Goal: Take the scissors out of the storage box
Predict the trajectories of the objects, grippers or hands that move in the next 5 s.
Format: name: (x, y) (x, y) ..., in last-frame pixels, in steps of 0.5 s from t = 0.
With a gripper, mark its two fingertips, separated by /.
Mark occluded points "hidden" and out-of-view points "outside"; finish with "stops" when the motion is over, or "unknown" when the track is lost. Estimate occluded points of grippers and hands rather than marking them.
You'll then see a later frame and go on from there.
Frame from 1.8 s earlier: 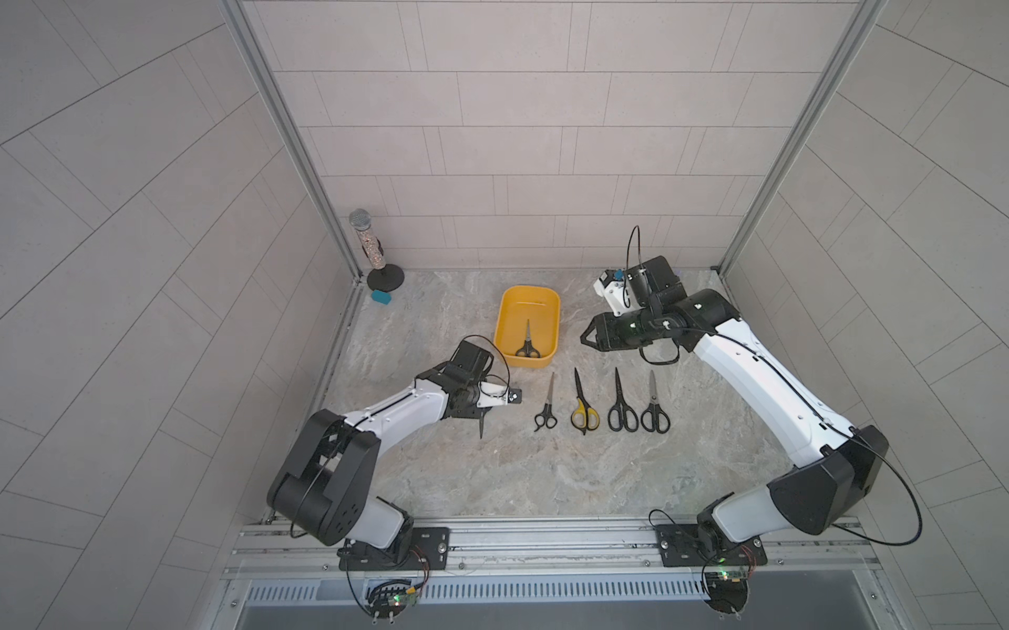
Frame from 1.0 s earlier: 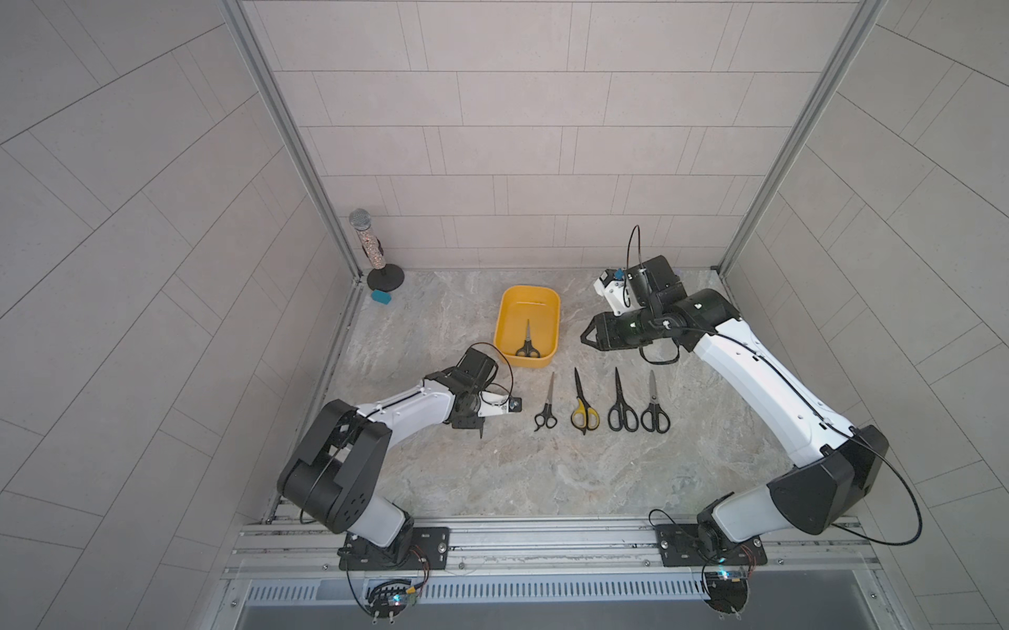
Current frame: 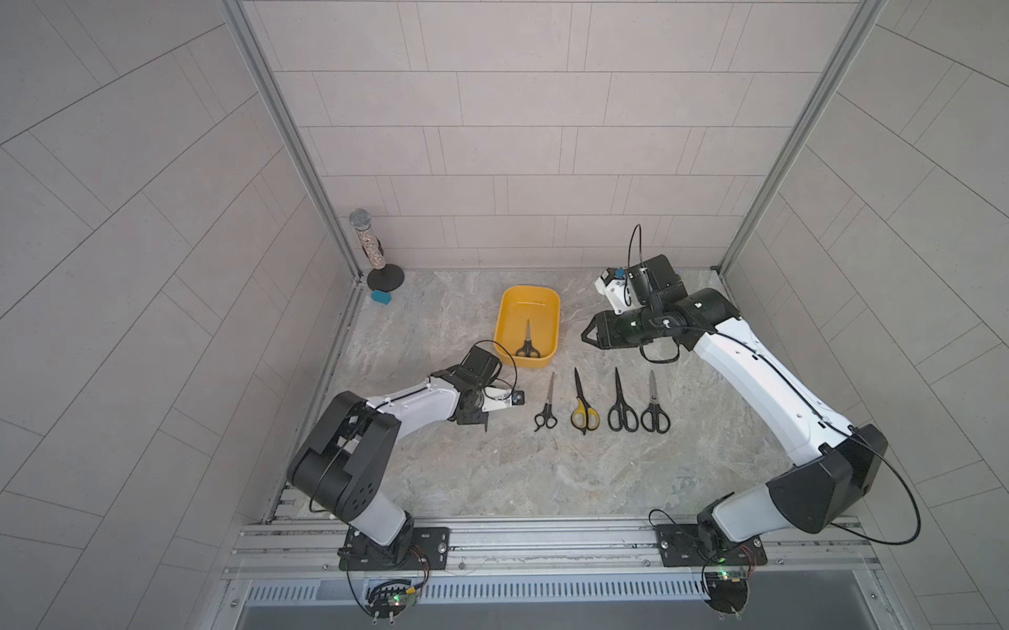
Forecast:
small black scissors with oval handles: (486, 409) (488, 409) (490, 408) (490, 408) (497, 408) (504, 406) (510, 402) (515, 398) (515, 395) hidden hidden
left gripper: (481, 419)/(489, 419) (484, 415)/(492, 415) (486, 412)/(494, 412) (487, 413)/(495, 411) (494, 410)/(500, 406) (502, 408)/(509, 407) (509, 407)/(517, 409) (513, 398)/(522, 402) (512, 395)/(522, 398) (505, 407)/(515, 410) (509, 409)/(519, 413)
right gripper: (582, 335)/(585, 342) (583, 333)/(586, 340) (585, 331)/(588, 339) (587, 331)/(590, 337) (589, 328)/(592, 334) (592, 326)/(595, 332) stops

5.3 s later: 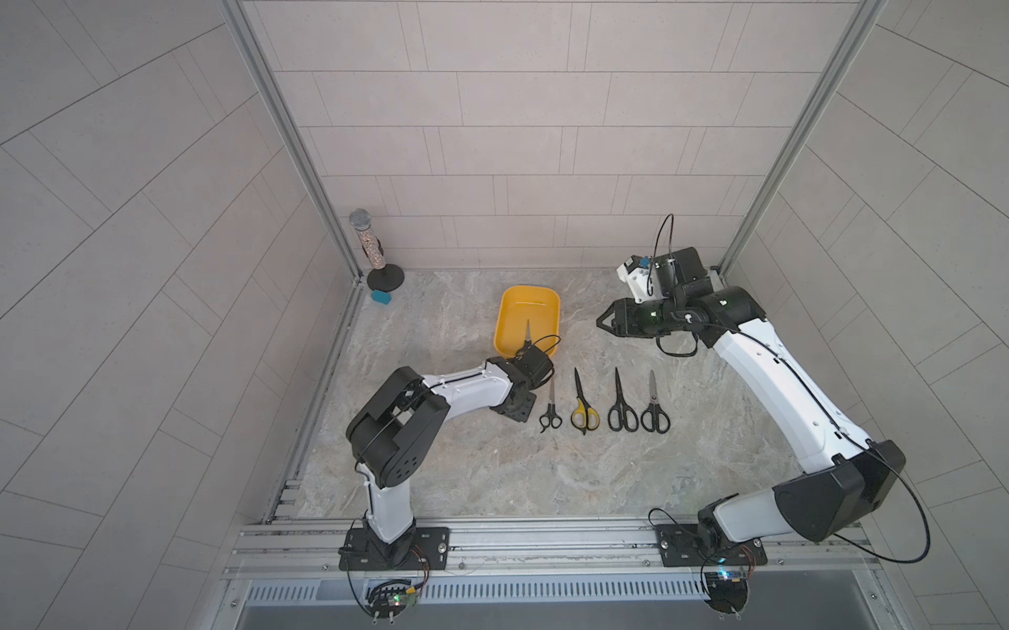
left gripper: (512, 409)/(522, 413) (512, 406)/(522, 409) (511, 405)/(520, 408) (512, 412)/(522, 415) (509, 414)/(527, 419) (512, 365)/(530, 368) (522, 339)/(542, 342) (520, 345)/(538, 348) (523, 344)/(537, 346) (517, 332)/(527, 335) (517, 332)/(526, 335)
right gripper: (596, 321)/(599, 329) (596, 321)/(599, 329) (596, 321)/(599, 329) (594, 318)/(598, 324) (594, 318)/(598, 324) (596, 311)/(599, 318) (598, 305)/(601, 312) stops

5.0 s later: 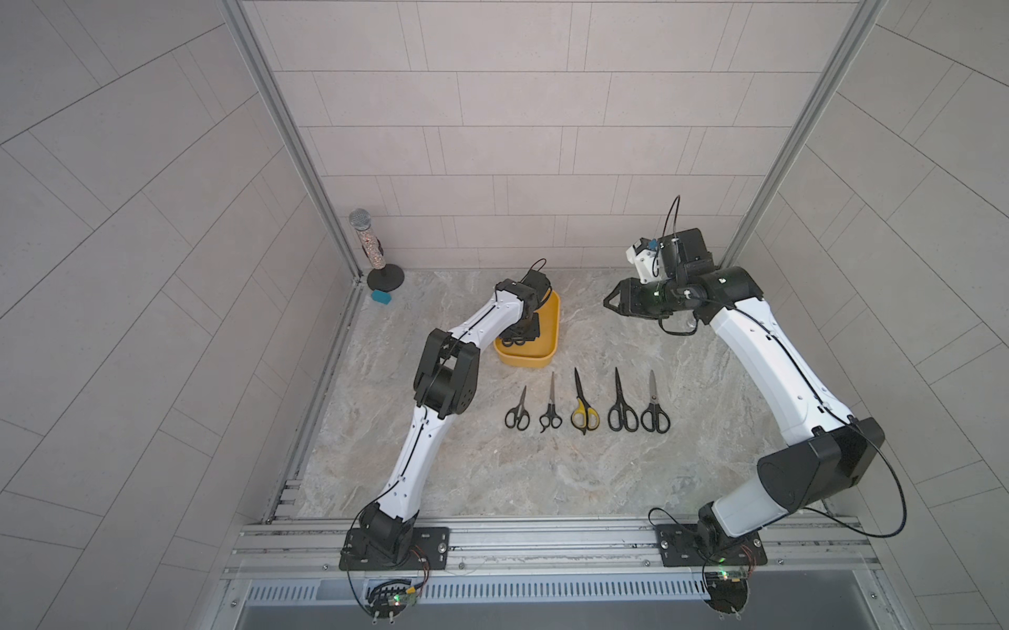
small black scissors with round handles: (519, 331) (517, 332) (517, 332) (515, 334) (514, 333) (514, 329) (515, 320) hidden hidden hidden (483, 406)
left gripper: (517, 332)/(527, 335) (516, 332)/(525, 335) (514, 332)/(523, 335) (510, 335)/(520, 338) (509, 335)/(519, 338) (510, 330)/(520, 334) (503, 340)/(512, 343) (483, 382)/(492, 384) (468, 416)/(477, 418) (473, 417)/(483, 418) (478, 414)/(489, 415)
right gripper: (602, 301)/(605, 307) (604, 301)/(607, 309) (604, 301)/(607, 309) (606, 301)/(609, 309) (607, 301)/(610, 309) (606, 301)/(609, 308) (601, 301)/(604, 308) (590, 303)/(594, 310) (581, 303)/(584, 311) stops

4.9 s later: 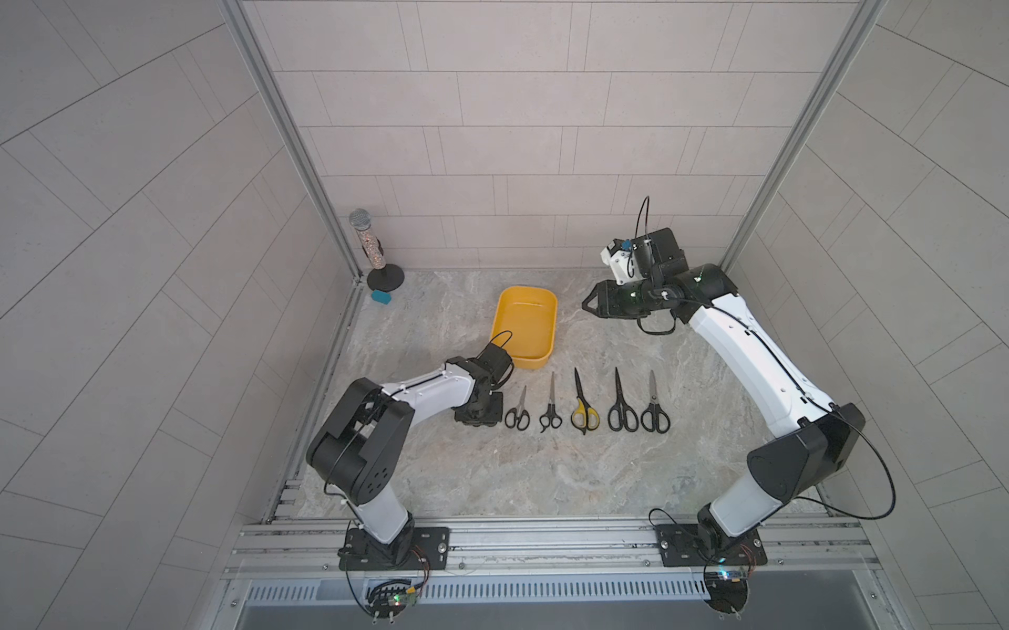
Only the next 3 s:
left gripper: (478, 416)/(487, 417) (478, 405)/(497, 406) (451, 348)/(468, 349) (431, 336)/(447, 336) (424, 358)/(440, 358) stops
right gripper: (582, 302)/(585, 309) (582, 302)/(585, 309) (641, 312)/(654, 315) (670, 332)/(687, 335) (664, 353)/(681, 357) stops

